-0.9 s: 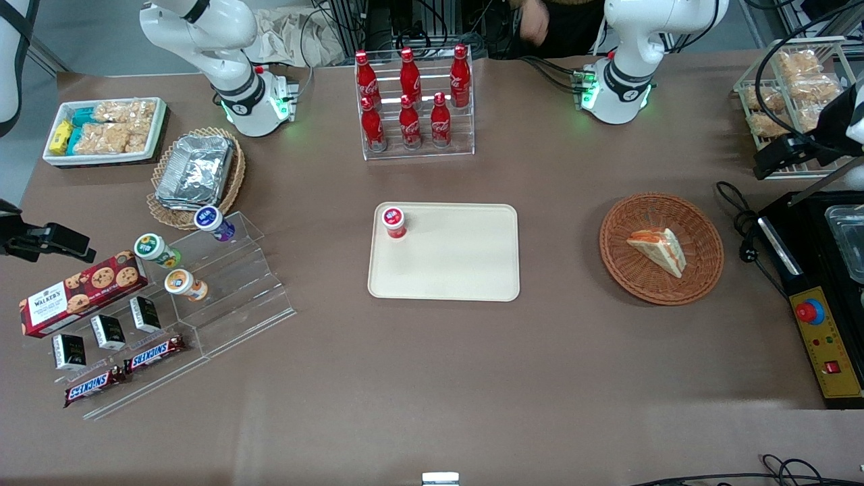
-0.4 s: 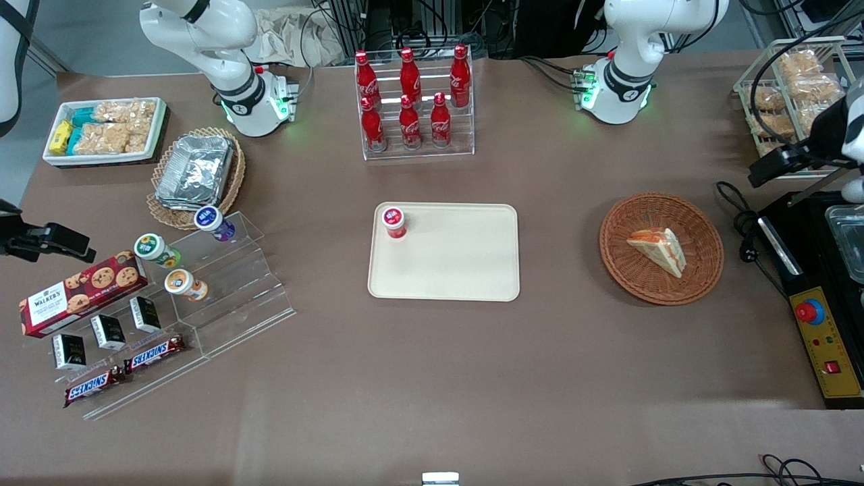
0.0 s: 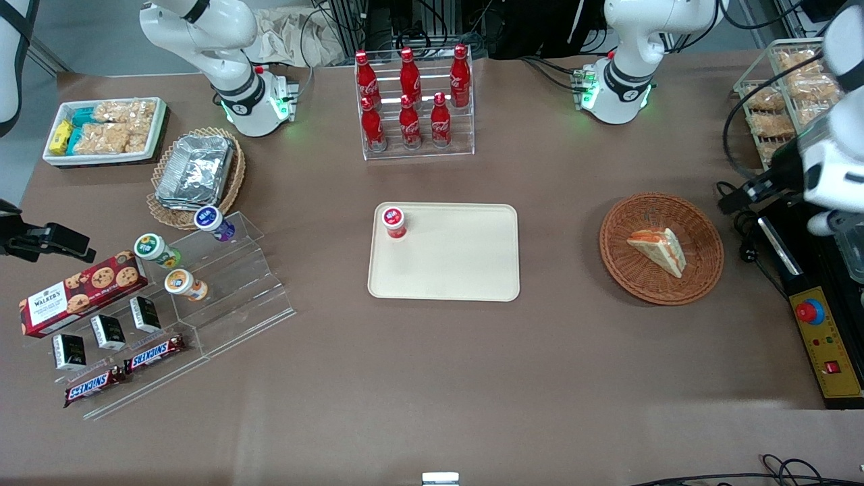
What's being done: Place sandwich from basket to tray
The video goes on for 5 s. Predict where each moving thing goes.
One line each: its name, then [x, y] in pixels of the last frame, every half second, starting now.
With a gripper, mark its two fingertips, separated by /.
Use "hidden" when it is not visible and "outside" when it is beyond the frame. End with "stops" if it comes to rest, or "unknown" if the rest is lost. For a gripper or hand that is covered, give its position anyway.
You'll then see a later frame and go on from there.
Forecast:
triangular wrapped sandwich: [659, 250] [659, 250] [659, 250] [659, 250] [660, 250] [682, 240] [709, 210] [631, 224] [552, 239] [520, 253] [499, 260]
gripper: [722, 211]/[763, 188] [675, 238]/[702, 210] [656, 251]/[679, 226] [650, 253]/[670, 229] [655, 250]/[664, 239] [678, 238]/[683, 232] [727, 191]/[736, 186] [633, 176]/[644, 174] [533, 213]/[542, 213] [515, 230]/[524, 231] [494, 238]/[502, 239]

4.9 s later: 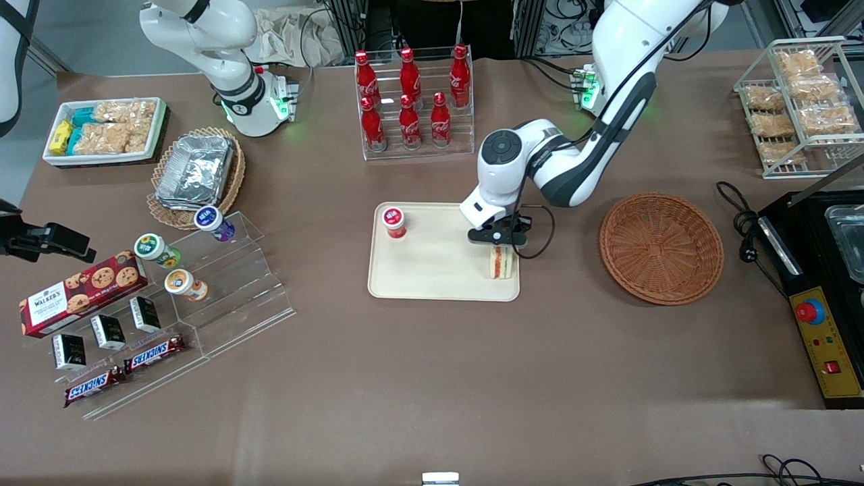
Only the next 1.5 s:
gripper: [497, 237]/[505, 238] [484, 240]/[502, 241] [473, 247]/[510, 248] [521, 236]/[562, 218]

